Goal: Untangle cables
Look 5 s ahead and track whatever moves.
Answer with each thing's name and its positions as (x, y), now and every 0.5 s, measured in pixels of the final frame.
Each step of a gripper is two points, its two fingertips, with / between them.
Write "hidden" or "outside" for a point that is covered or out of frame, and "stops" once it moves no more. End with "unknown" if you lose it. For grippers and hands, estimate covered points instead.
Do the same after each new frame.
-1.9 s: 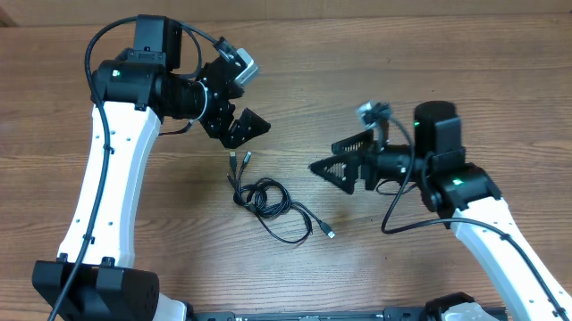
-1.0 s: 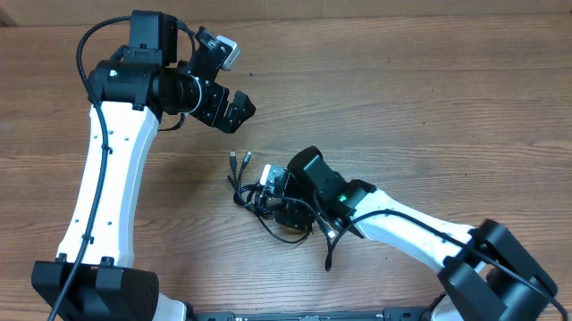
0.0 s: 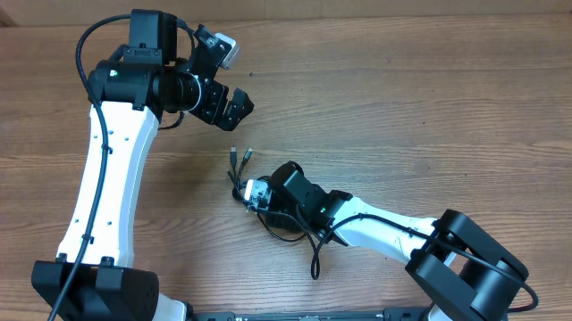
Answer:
tangled black cable bundle: (269, 196) (272, 193) (288, 181) (332, 144) (342, 125) (353, 107) (349, 109) (346, 117) (344, 118) (317, 113) (290, 111)
robot's left gripper: (214, 86)/(251, 108) (213, 88)/(251, 109) (216, 90)/(253, 110) (237, 98)/(270, 109) (262, 103)/(284, 108) (264, 99)/(285, 106) (265, 80)/(280, 120) (298, 88)/(302, 127) (302, 113)/(302, 114) (292, 121)/(292, 121) (257, 102)/(257, 102)
robot's right gripper: (270, 212)/(274, 191) (270, 205)/(270, 205) (287, 175)/(287, 175) (334, 133)/(334, 133) (358, 84)/(358, 84) (358, 81)/(358, 81) (355, 85)/(355, 85) (349, 93)/(350, 93) (348, 96)/(348, 96) (341, 102)/(360, 82) (341, 101)/(365, 77)

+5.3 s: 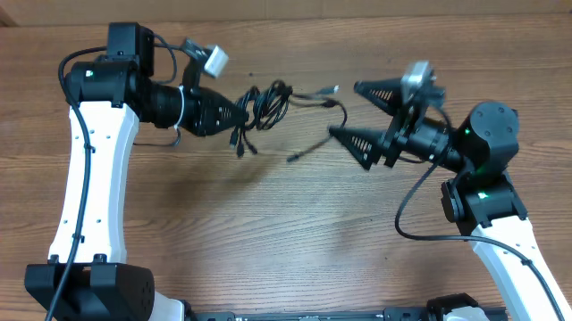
tangled black cable bundle: (273, 111) (298, 156) (330, 177) (332, 178) (338, 169) (349, 144) (369, 101) (380, 78) (389, 73) (386, 75) (385, 76)
robot's left gripper: (247, 115)/(247, 115) (264, 151)/(265, 152) (300, 166)/(300, 166) (301, 166)/(301, 167) (303, 156)/(302, 176) (298, 115)/(308, 163) (304, 81)/(324, 116) (306, 76)/(337, 80) (325, 87)/(360, 75) (357, 79)/(378, 72) (369, 71)/(369, 70)
robot's right gripper: (333, 128)/(354, 87) (328, 175)/(339, 122) (322, 194)/(328, 142) (316, 182)/(318, 157) (316, 163)/(316, 161) (348, 121)/(349, 119) (377, 77)/(377, 77) (389, 59)/(388, 60) (392, 55)/(391, 56) (385, 57)/(385, 58) (384, 60)/(383, 61)

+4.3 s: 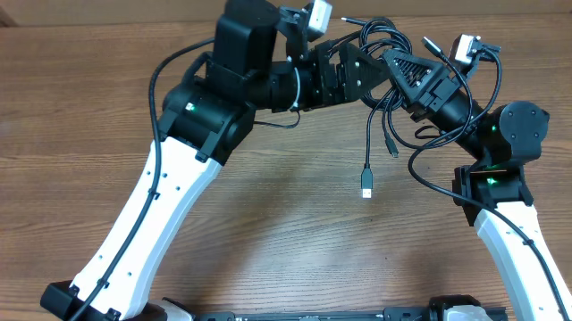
tangled black cable bundle: (386, 75) (385, 76) (380, 78) (319, 90) (284, 102) (285, 113) (304, 124) (315, 128) (315, 129) (324, 136) (318, 151)
robot's left gripper: (348, 82)/(385, 71) (364, 73)/(372, 70) (372, 72)/(372, 72) (308, 80)/(308, 80) (274, 100)/(274, 101) (277, 113)/(277, 113) (293, 123)/(293, 123) (308, 127)/(308, 128) (309, 128)/(309, 128) (323, 140)/(322, 140) (325, 102)/(315, 159)
robot's right gripper: (385, 57)/(385, 58) (384, 60)/(383, 61) (379, 63)/(380, 67) (359, 93)/(381, 72) (356, 106)/(386, 76) (346, 123)/(353, 98) (340, 125)/(348, 103) (340, 125)/(347, 108) (342, 120)/(346, 111) stops

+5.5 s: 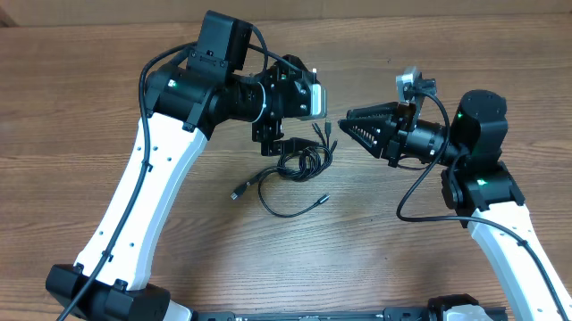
tangled black cable bundle: (299, 169) (299, 169) (299, 169) (300, 170) (302, 181) (290, 143) (294, 87) (306, 95) (316, 106) (322, 117) (323, 127)
robot's left gripper: (316, 86)/(316, 142) (301, 103)/(307, 144) (300, 124)/(306, 158) (299, 149)/(301, 176) (302, 163)/(302, 164) (290, 120)/(290, 120) (277, 72)/(277, 72) (278, 82)/(278, 82) (289, 91)/(289, 91) (308, 106)/(308, 106) (313, 70)/(305, 140)
robot's right gripper: (343, 123)/(347, 116) (347, 122)/(354, 116) (347, 121)/(355, 115) (348, 120)/(356, 114) (348, 120)/(356, 114) (348, 119)/(356, 115) (350, 99)/(354, 99) (349, 113)/(348, 97) (349, 121)/(348, 100) (349, 110)/(349, 105) (352, 114)/(352, 114)

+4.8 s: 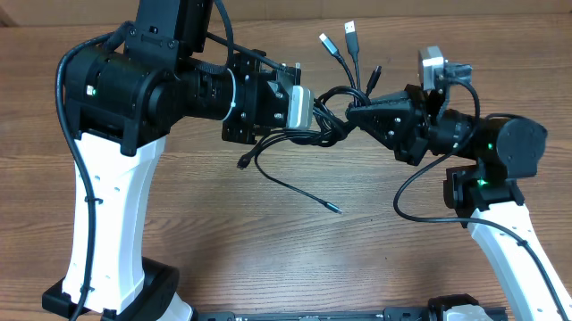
tangled black cable bundle: (323, 120) (323, 137) (322, 138) (323, 139) (323, 140) (327, 145) (327, 150) (319, 126) (311, 116) (302, 113) (305, 111)
robot's left gripper: (309, 104)/(307, 115) (321, 49)/(313, 124) (331, 55)/(326, 127) (334, 79)/(330, 146) (348, 105)/(345, 140) (346, 119)/(344, 135) (340, 130)/(340, 130) (332, 100)/(332, 100) (319, 85)/(319, 86) (306, 80)/(307, 80) (306, 77)/(306, 78)
robot's right gripper: (350, 108)/(350, 108) (350, 126)/(350, 126) (352, 131)/(352, 131) (352, 131)/(352, 131) (352, 132)/(352, 131) (352, 134)/(352, 134) (352, 133)/(352, 133) (351, 142)/(349, 93) (349, 114)/(355, 78) (346, 109)/(354, 83) (346, 93)/(363, 80)

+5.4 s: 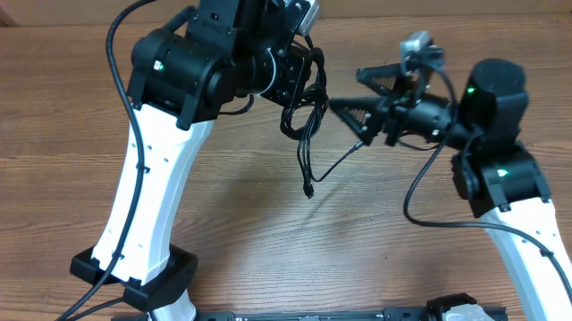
tangled black cable bundle: (307, 109) (309, 110) (312, 111) (314, 112) (315, 109) (316, 105) (302, 92) (319, 110) (325, 115) (309, 101) (297, 90)
robot's left gripper: (306, 74)/(306, 74) (316, 87)/(316, 87) (316, 88)/(317, 88) (321, 80)/(321, 80) (325, 79)/(326, 79) (325, 75)/(325, 75) (301, 57)/(301, 57) (327, 82)/(327, 82) (336, 79)/(336, 79) (317, 64)/(318, 64) (283, 50)/(283, 49)
robot's right gripper: (335, 102)/(358, 75) (316, 99)/(348, 73) (330, 82)/(358, 66) (333, 84)/(359, 70) (334, 83)/(349, 75) (338, 81)/(338, 81) (338, 85)/(342, 83) (332, 84)/(349, 74) (343, 81)/(343, 81) (340, 86)/(340, 86) (333, 91)/(333, 91)

